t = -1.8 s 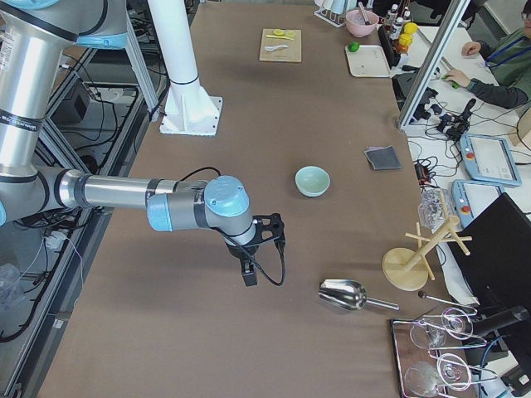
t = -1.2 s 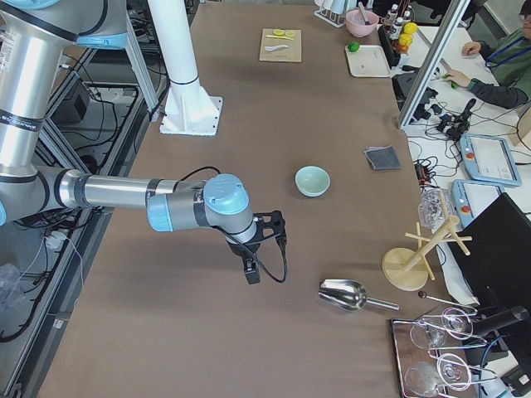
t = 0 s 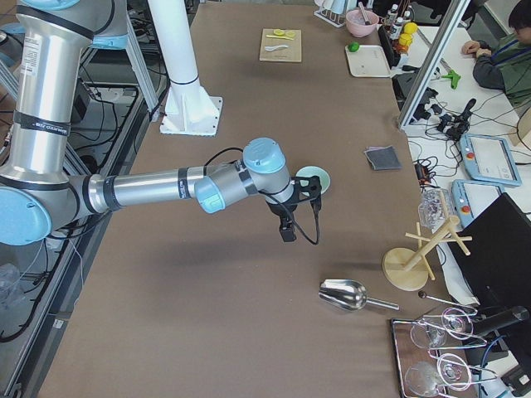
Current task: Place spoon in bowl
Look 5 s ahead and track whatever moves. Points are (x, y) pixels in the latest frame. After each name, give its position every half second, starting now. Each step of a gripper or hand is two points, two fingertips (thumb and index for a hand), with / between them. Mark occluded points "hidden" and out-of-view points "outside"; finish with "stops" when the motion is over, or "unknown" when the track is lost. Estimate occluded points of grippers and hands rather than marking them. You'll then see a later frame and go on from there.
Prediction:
light green bowl: (313, 181) (313, 181) (313, 181) (312, 175) (311, 153) (309, 131) (299, 113) (290, 106) stops
hand on the right: (468, 52)/(462, 54) (472, 52)/(467, 53) (477, 52)/(472, 53) stops
robot's left gripper: outside outside outside/(300, 3) (309, 0)/(300, 3) (309, 0)/(300, 3) (309, 1)/(300, 4) (309, 2)/(300, 5) (308, 5)/(299, 7) (306, 8)/(300, 10) (297, 29)/(297, 33) (286, 32)/(288, 37)
robot's right gripper: (293, 211)/(293, 238) (309, 182)/(306, 203) (313, 181)/(310, 199) (310, 189)/(307, 201) (311, 184)/(311, 185) (309, 149)/(308, 150) (287, 117)/(287, 118) (286, 112)/(283, 115) (296, 100)/(286, 113) (306, 111)/(299, 126) (315, 141)/(315, 159)

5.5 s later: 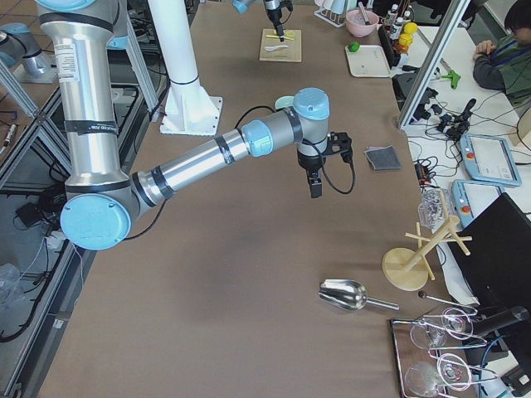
white spoon: (275, 47) (275, 47) (275, 47) (279, 52) (287, 59) (291, 71) (293, 90) (295, 105) stops
robot's left gripper: (280, 38)/(283, 44) (279, 45)/(281, 50) (279, 48)/(281, 51) (280, 50)/(281, 51) (288, 57)/(288, 58) (298, 76)/(299, 76) (298, 98)/(299, 98) (297, 100)/(300, 101) (291, 88)/(295, 91) (289, 57)/(290, 67) (296, 16)/(292, 28)
robot's right gripper: (310, 172)/(315, 195) (301, 189)/(306, 215) (298, 192)/(303, 218) (297, 194)/(302, 219) (295, 197)/(299, 223) (289, 205)/(291, 231) (288, 207)/(290, 234) (288, 207)/(290, 234) (286, 209)/(287, 236) (276, 220)/(276, 247) (269, 227)/(267, 254)

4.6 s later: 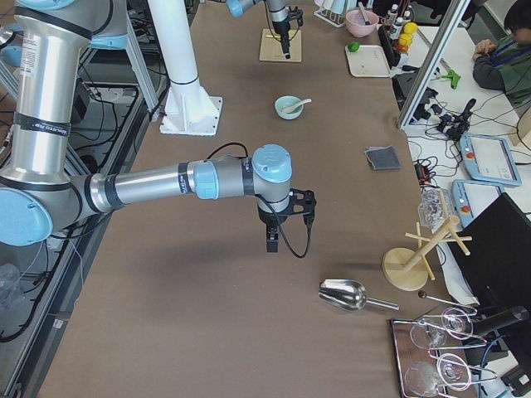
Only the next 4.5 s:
robot's left gripper: (290, 45)/(289, 57) (299, 3)/(294, 14) outside outside/(285, 5) outside/(288, 2) outside outside/(292, 1) stops
robot's right gripper: (274, 223)/(272, 250) (268, 228)/(265, 255) (266, 231)/(263, 258) (266, 231)/(263, 258) (266, 231)/(263, 259) stops

